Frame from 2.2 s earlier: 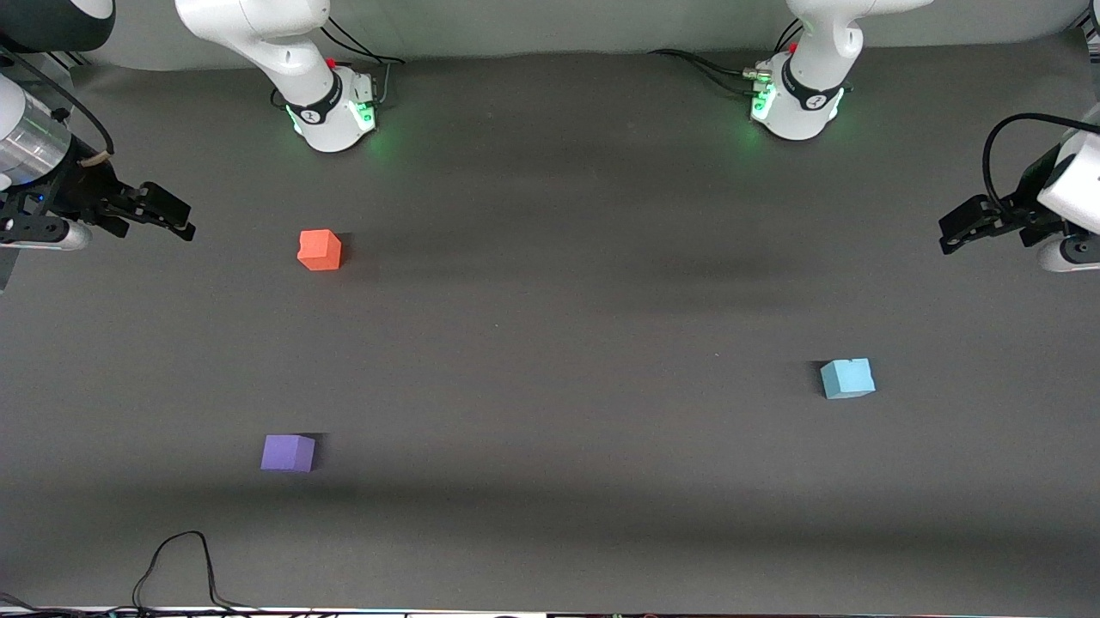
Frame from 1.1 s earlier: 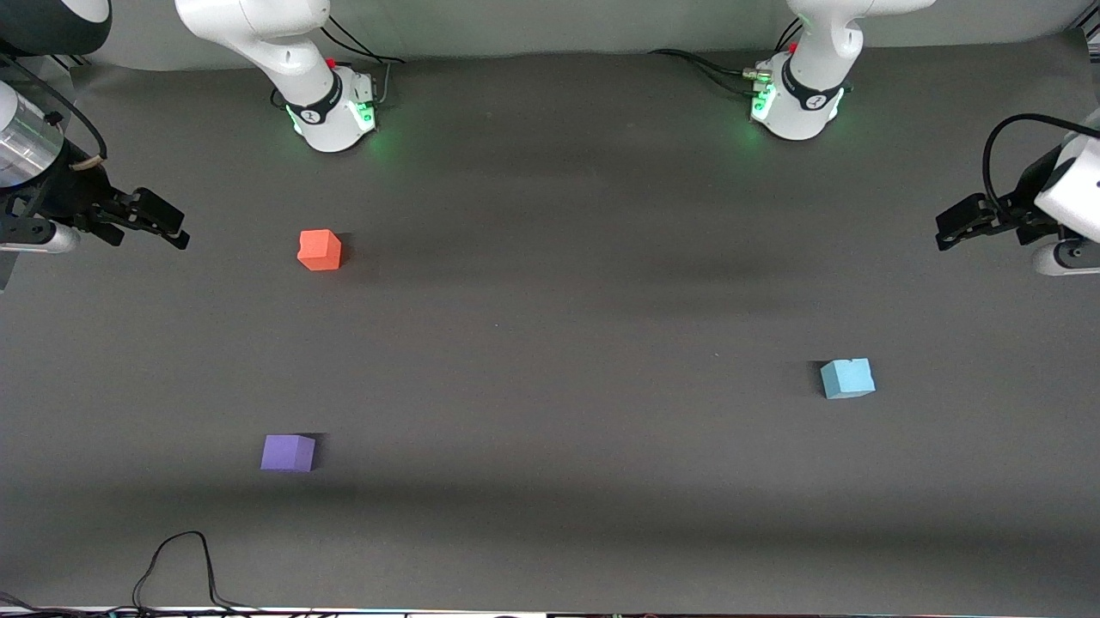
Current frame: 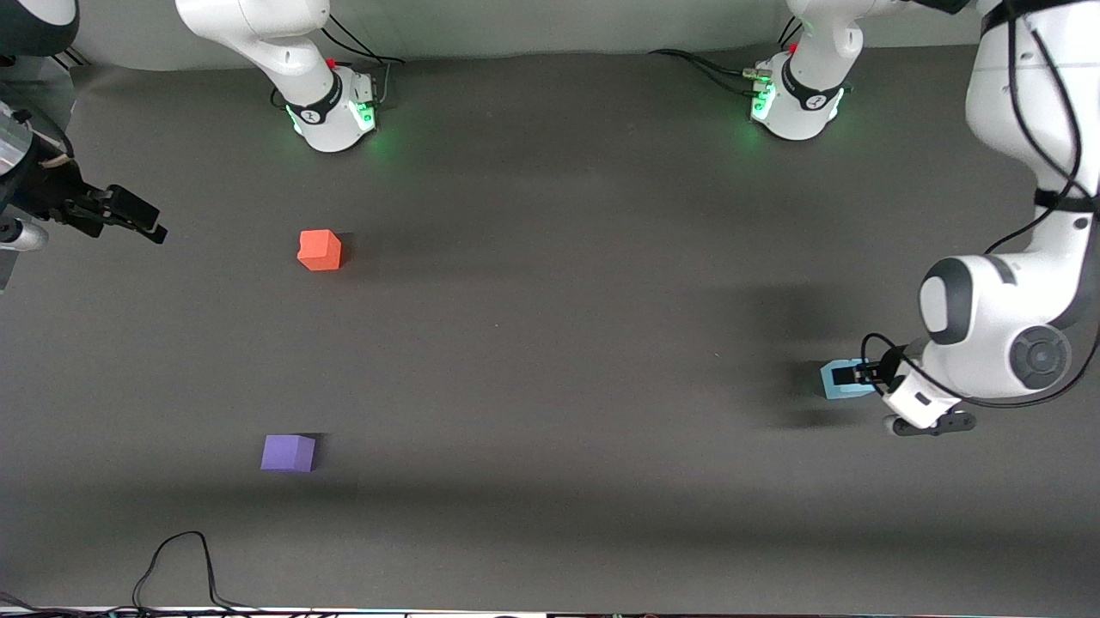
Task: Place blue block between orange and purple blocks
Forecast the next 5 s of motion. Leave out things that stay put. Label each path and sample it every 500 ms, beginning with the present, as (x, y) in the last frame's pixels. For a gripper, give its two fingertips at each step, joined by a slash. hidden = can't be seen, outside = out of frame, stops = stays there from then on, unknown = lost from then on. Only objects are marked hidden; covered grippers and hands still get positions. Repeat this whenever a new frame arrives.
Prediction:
light blue block: (847, 378) (847, 378) (850, 377) (905, 312) (853, 256) (751, 251) hidden (547, 314) hidden hidden hidden
robot's left gripper: (838, 375)/(885, 371) (821, 374)/(866, 371) (824, 373)/(856, 371) (882, 313)/(915, 312) (895, 218)/(934, 215) (630, 254)/(664, 247) (535, 300)/(564, 295) (532, 317)/(559, 315) (516, 312)/(560, 311) (557, 340)/(609, 335) (773, 350)/(840, 342)
robot's right gripper: (104, 232)/(163, 238) (103, 229)/(161, 233) (104, 231)/(162, 235) (112, 237)/(171, 241) (117, 247)/(175, 250) (114, 246)/(172, 249) (123, 245)/(180, 249) (128, 245)/(184, 249) (129, 247)/(187, 248) (155, 244)/(214, 241) (300, 269)/(356, 259)

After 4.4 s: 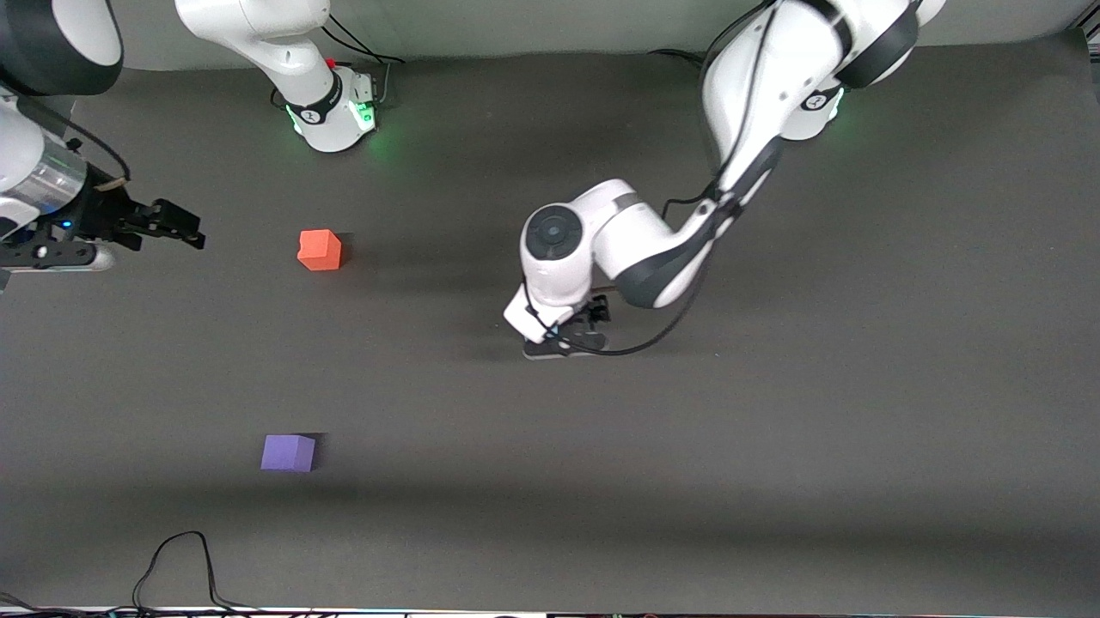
light blue block: hidden hidden (540, 323) (540, 323) (540, 323) (516, 326) (459, 335) (358, 338) (316, 342) stops
robot's left gripper: (539, 328)/(587, 324) (713, 359)/(777, 351) (898, 305)/(972, 295) (933, 297)/(1008, 289) (924, 279)/(999, 275) (912, 272)/(987, 272) (912, 269)/(987, 269) (912, 264)/(987, 264) (903, 263)/(976, 264) (900, 257)/(973, 259) (897, 257)/(970, 258)
robot's right gripper: (142, 245)/(200, 244) (260, 258)/(316, 245) (414, 291)/(468, 287) (487, 318)/(534, 319) (514, 316)/(559, 319) (522, 322)/(549, 325) (470, 329)/(497, 331) (323, 327)/(352, 328) (302, 338)/(327, 338) stops

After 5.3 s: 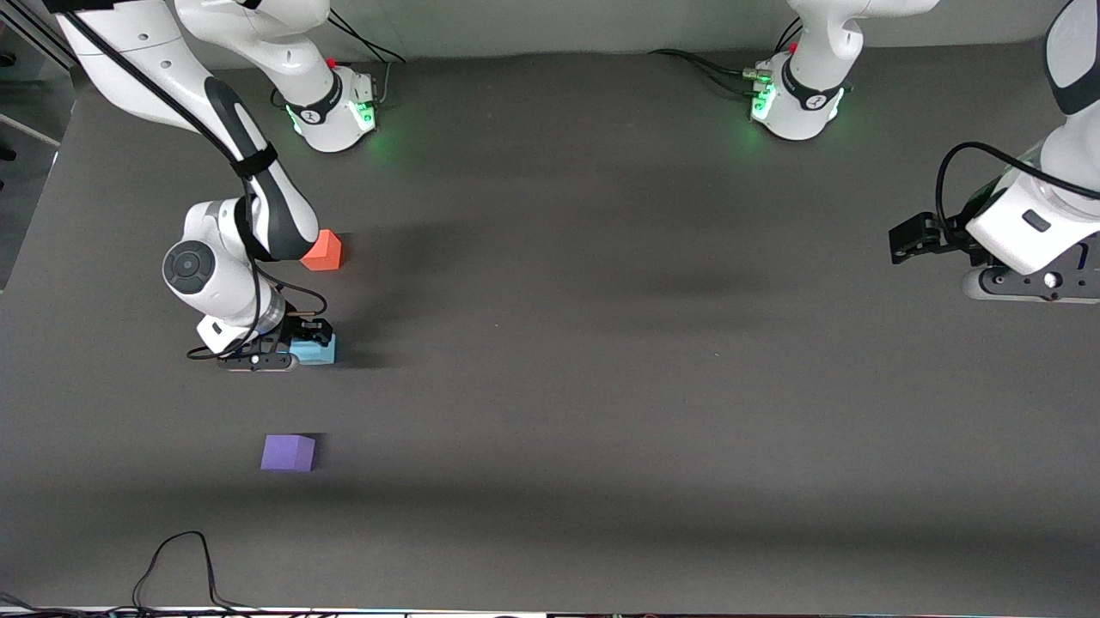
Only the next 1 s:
robot's right gripper: (292, 342)/(323, 342) (264, 344)/(310, 345) (196, 305)/(251, 306)

